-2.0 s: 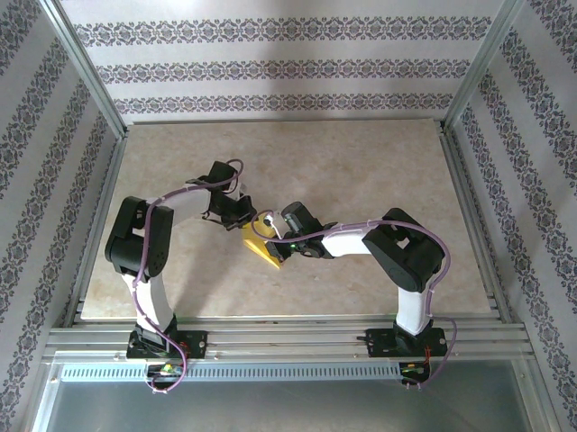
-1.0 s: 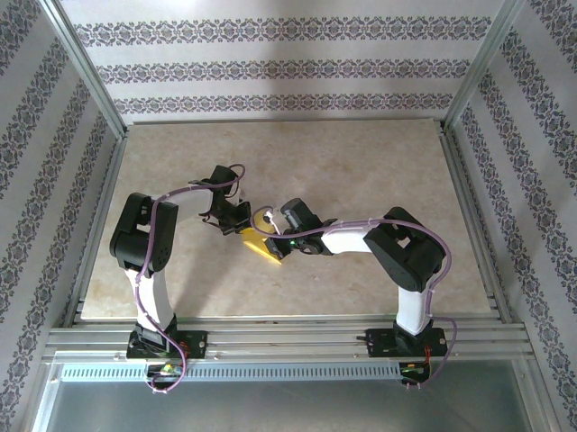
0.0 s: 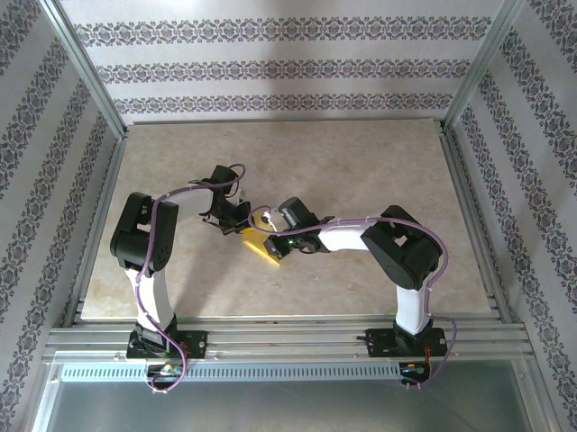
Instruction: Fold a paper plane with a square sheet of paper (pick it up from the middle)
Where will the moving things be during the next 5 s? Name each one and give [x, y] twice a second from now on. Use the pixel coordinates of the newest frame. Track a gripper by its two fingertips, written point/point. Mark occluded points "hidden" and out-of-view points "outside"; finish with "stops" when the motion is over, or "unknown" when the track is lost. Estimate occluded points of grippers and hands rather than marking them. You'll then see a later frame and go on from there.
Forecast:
robot's left gripper: [253, 230]/[253, 230] [253, 230]/[253, 230] [253, 230]/[253, 230] [253, 230]/[253, 230] [253, 230]/[253, 230] [253, 230]/[253, 230] [250, 224]/[252, 223] [257, 241]/[257, 241] [256, 242]/[256, 242] stops

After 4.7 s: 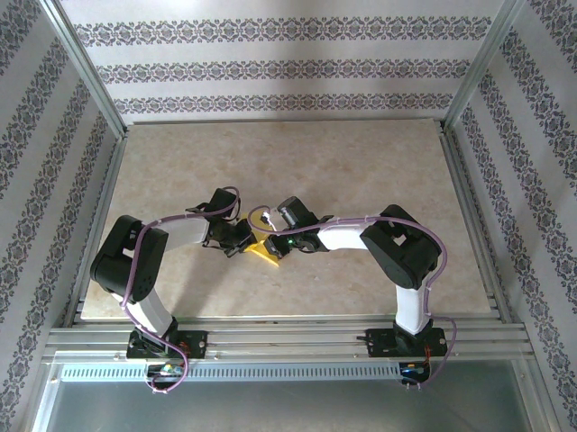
robot's left gripper: [255, 246]/[255, 246] [255, 246]/[255, 246] [255, 246]/[256, 246] [255, 246]/[256, 246] [255, 246]/[256, 246] [255, 246]/[256, 246] [255, 246]/[256, 246] [256, 239]/[257, 238] [260, 251]/[260, 251] [256, 250]/[256, 250] [232, 242]/[232, 242]
robot's right gripper: [267, 247]/[268, 245] [266, 247]/[269, 244] [271, 228]/[278, 226] [264, 254]/[267, 253] [264, 257]/[267, 257] stops

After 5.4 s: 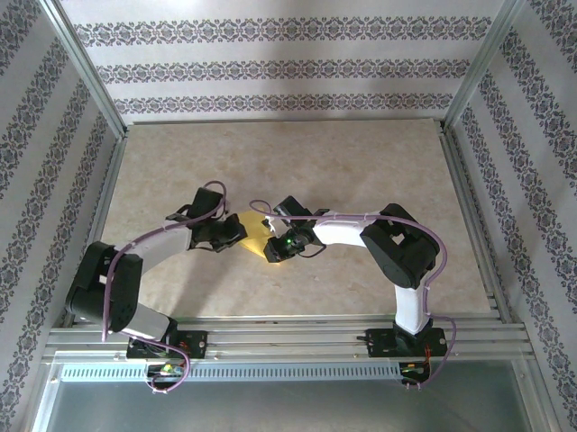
robot's left gripper: [245, 237]/[245, 237] [256, 247]/[256, 247] [256, 248]/[256, 248] [256, 248]/[256, 248] [256, 248]/[256, 247] [255, 247]/[256, 247] [226, 234]/[231, 231] [231, 245]/[240, 237] [236, 252]/[246, 240] [239, 249]/[248, 239] [242, 249]/[248, 241]
robot's right gripper: [268, 258]/[271, 258] [268, 258]/[271, 258] [270, 258]/[272, 258] [283, 266]/[285, 266] [275, 253]/[276, 253] [273, 256]/[274, 256] [273, 255]/[275, 254] [271, 228]/[283, 224] [261, 245]/[269, 243] [265, 243]/[273, 242] [266, 243]/[274, 242]

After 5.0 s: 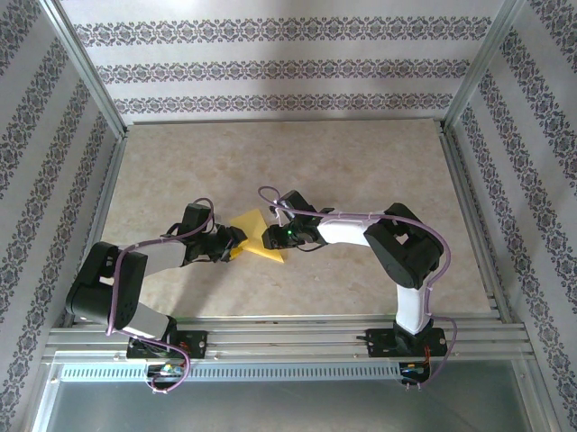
robot's left gripper: [242, 249]/[248, 241] [243, 249]/[247, 243] [245, 246]/[248, 242] [248, 244]/[249, 242] [248, 234]/[248, 233] [254, 233]/[255, 232] [254, 233]/[254, 232] [254, 233]/[254, 232] [253, 233]/[255, 231] [238, 225]/[244, 214] [244, 241]/[250, 233]
robot's right gripper: [266, 243]/[274, 242] [266, 243]/[273, 243] [267, 243]/[273, 243] [267, 242]/[274, 242] [279, 222]/[295, 217] [268, 244]/[278, 232] [267, 250]/[272, 244] [266, 243]/[272, 237] stops

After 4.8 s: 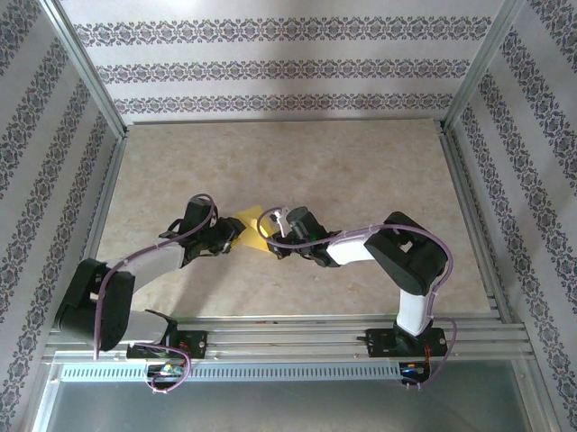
robot's left gripper: [239, 238]/[245, 230] [250, 242]/[256, 234] [254, 233]/[258, 226] [255, 234]/[261, 227] stops
robot's right gripper: [268, 241]/[270, 239] [268, 241]/[270, 241] [269, 240]/[272, 240] [268, 239]/[271, 239] [267, 239]/[271, 239] [271, 236]/[277, 236] [274, 243]/[282, 241] [271, 238]/[278, 235] [270, 239]/[274, 238] stops

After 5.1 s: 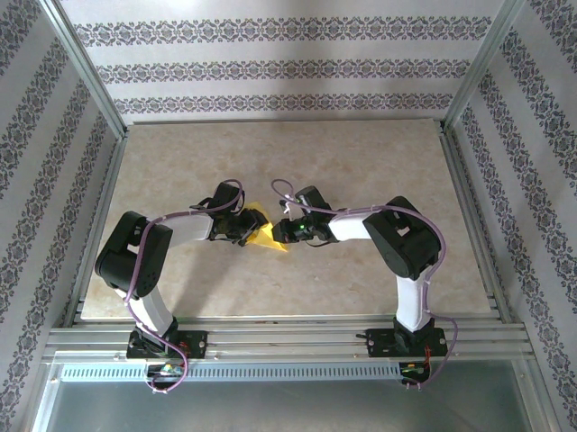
robot's left gripper: [254, 237]/[265, 227] [252, 238]/[262, 230] [256, 237]/[266, 229] [267, 233]/[274, 225] [268, 234]/[276, 226] [266, 234]/[274, 227] [265, 235]/[273, 228] [262, 231]/[269, 225] [261, 235]/[264, 233] stops
robot's right gripper: [272, 236]/[273, 236] [270, 236]/[272, 237] [274, 237]/[276, 237] [277, 235]/[279, 236] [277, 233]/[279, 235] [278, 233]/[281, 235] [280, 234]/[281, 235] [280, 234]/[282, 235] [280, 237]/[284, 237] [277, 237]/[291, 229] [274, 243]/[283, 233]

